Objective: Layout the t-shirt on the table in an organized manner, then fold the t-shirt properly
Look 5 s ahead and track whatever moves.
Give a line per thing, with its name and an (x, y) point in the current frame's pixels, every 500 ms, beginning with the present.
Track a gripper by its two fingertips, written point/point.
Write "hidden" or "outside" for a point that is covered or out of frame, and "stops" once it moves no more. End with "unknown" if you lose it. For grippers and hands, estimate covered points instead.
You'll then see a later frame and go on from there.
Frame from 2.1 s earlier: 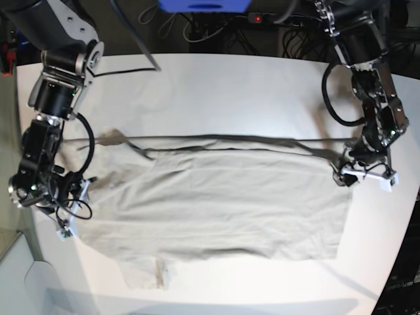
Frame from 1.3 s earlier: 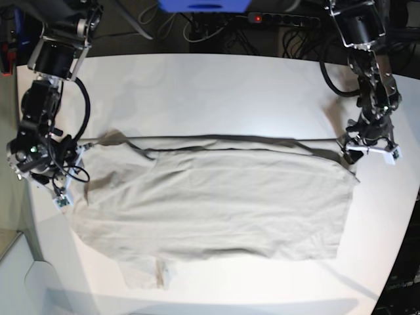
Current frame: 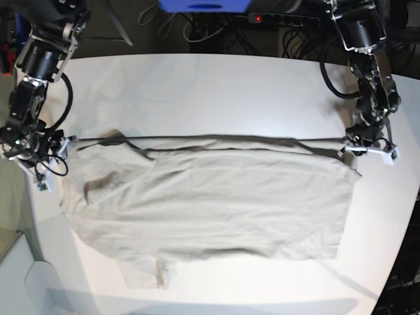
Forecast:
light grey t-shirt: (205, 200) (205, 199) (196, 180) (193, 164) (192, 150) (192, 142) stops
robot's left gripper: (356, 153)/(355, 154) (356, 149)/(355, 150) (351, 131)/(350, 132) (357, 102)/(357, 102) (357, 91)/(356, 92) (356, 89)/(353, 90) (380, 114)/(362, 122) (377, 175)/(362, 186) (366, 185)/(350, 197) (365, 189)/(349, 202) (353, 199)/(338, 213)
robot's right gripper: (66, 155)/(51, 158) (69, 151)/(65, 152) (49, 123)/(47, 124) (42, 101)/(39, 102) (45, 92)/(42, 93) (44, 91)/(32, 96) (25, 149)/(10, 155) (81, 212)/(68, 216) (97, 220)/(81, 225) (100, 203)/(85, 207) (104, 200)/(103, 200)

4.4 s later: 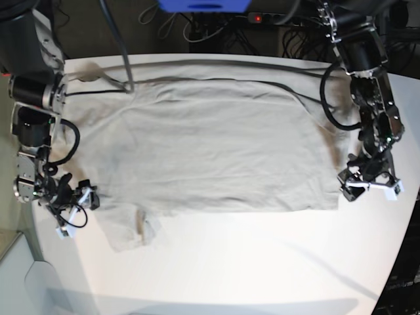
light grey t-shirt: (192, 142) (192, 142) (193, 142) (194, 142) (195, 143) (195, 134) (193, 124) (190, 116) (186, 108) stops
robot's left gripper: (365, 187)/(349, 200) (358, 200)/(343, 214) (342, 200)/(323, 208) (333, 202)/(332, 203) (326, 209)/(325, 209) (347, 198)/(346, 198) (351, 180)/(350, 180) (341, 133)/(341, 134) (341, 128)/(341, 128) (345, 131)/(344, 131) (337, 125)/(336, 126)
robot's right gripper: (98, 206)/(82, 209) (103, 199)/(100, 200) (105, 200)/(104, 200) (105, 200)/(104, 201) (92, 205)/(91, 205) (82, 190)/(81, 191) (68, 167)/(67, 168) (73, 128)/(71, 129) (74, 109)/(72, 110) (77, 103)/(71, 107) (50, 129)/(34, 138)

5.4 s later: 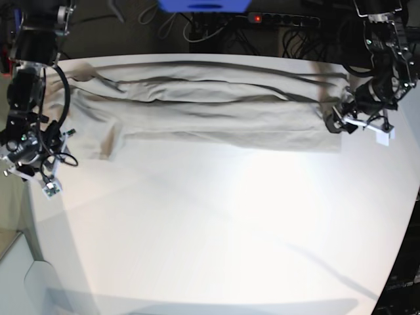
light grey t-shirt: (185, 106) (185, 106) (185, 105) (185, 104) (185, 104) (184, 107) (180, 104) (163, 105) (144, 106) (138, 109) (135, 109)
robot's left gripper: (344, 121)/(330, 131) (343, 122)/(330, 131) (343, 121)/(329, 131) (344, 121)/(330, 131) (342, 117)/(327, 126) (333, 124)/(323, 128) (323, 115)/(321, 116) (270, 132)/(268, 133) (200, 127)/(198, 128) (163, 130)/(161, 130) (145, 125)/(143, 125)
robot's right gripper: (64, 156)/(47, 166) (78, 153)/(72, 155) (56, 152)/(55, 153) (64, 109)/(63, 109) (70, 100)/(69, 101) (69, 100)/(68, 101) (70, 101)/(69, 102) (72, 108)/(71, 108) (72, 110)/(71, 111) (75, 112)/(74, 113) (75, 114)/(74, 115)

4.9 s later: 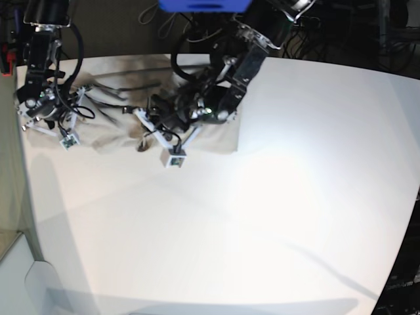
light grey t-shirt: (135, 109) (135, 109) (135, 109) (136, 110) (138, 110) (140, 111) (140, 113) (142, 117) (146, 120) (150, 120) (152, 118)
robot's left gripper: (149, 124)/(146, 124) (149, 125)/(140, 124) (139, 144)/(126, 141) (176, 108)/(175, 108) (137, 90)/(137, 90) (245, 127)/(245, 127) (233, 121)/(233, 121) (247, 123)/(246, 123) (248, 124)/(248, 124) (256, 128)/(256, 128) (260, 131)/(260, 131)
robot's right gripper: (75, 113)/(74, 114) (75, 115)/(74, 116) (76, 115)/(75, 116) (77, 117)/(76, 118) (77, 118)/(76, 118) (80, 120)/(73, 123) (64, 129)/(43, 139) (60, 125)/(39, 129) (62, 128)/(42, 132) (72, 122)/(52, 125) (74, 119)/(71, 119)

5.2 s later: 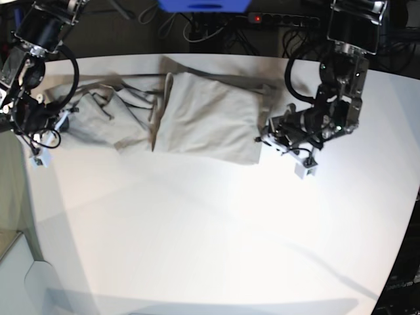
light grey t-shirt: (152, 116) (148, 118) (146, 121) (181, 124) (194, 123) (200, 125) (205, 128) (206, 126) (207, 124) stops
robot's left gripper: (264, 140)/(264, 140) (280, 148)/(279, 148) (291, 138)/(291, 138) (279, 117)/(279, 117) (258, 119)/(258, 119) (252, 119)/(252, 119) (254, 119)/(254, 119) (254, 117)/(254, 117) (262, 100)/(262, 100) (296, 91)/(296, 91) (294, 98)/(294, 98)
robot's right gripper: (67, 124)/(65, 124) (64, 131)/(62, 131) (62, 144)/(59, 145) (112, 144)/(109, 146) (155, 141)/(152, 143) (199, 142)/(197, 145) (228, 135)/(226, 138) (247, 138)/(239, 148) (235, 144)/(220, 164) (203, 132)/(188, 152) (207, 96)/(193, 114)

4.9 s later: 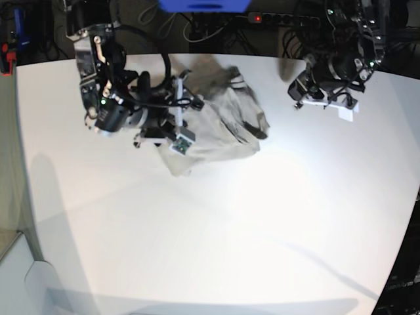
light grey t-shirt: (208, 123) (208, 122) (210, 123) (209, 123) (209, 123) (211, 123) (214, 131) (218, 138) (218, 133) stops
robot's left gripper: (294, 97)/(294, 97) (294, 99)/(294, 99) (290, 106)/(283, 115) (285, 122)/(275, 134) (272, 118)/(255, 132) (257, 135)/(251, 139) (265, 155)/(263, 156) (268, 164)/(266, 165) (267, 159)/(266, 160) (275, 139)/(251, 154) (253, 134)/(228, 147)
robot's right gripper: (199, 107)/(185, 125) (228, 83)/(218, 103) (206, 109)/(194, 129) (202, 108)/(190, 128) (198, 111)/(186, 132) (191, 119)/(179, 140) (184, 127)/(171, 147) (184, 129)/(171, 149) (182, 130)/(181, 131) stops

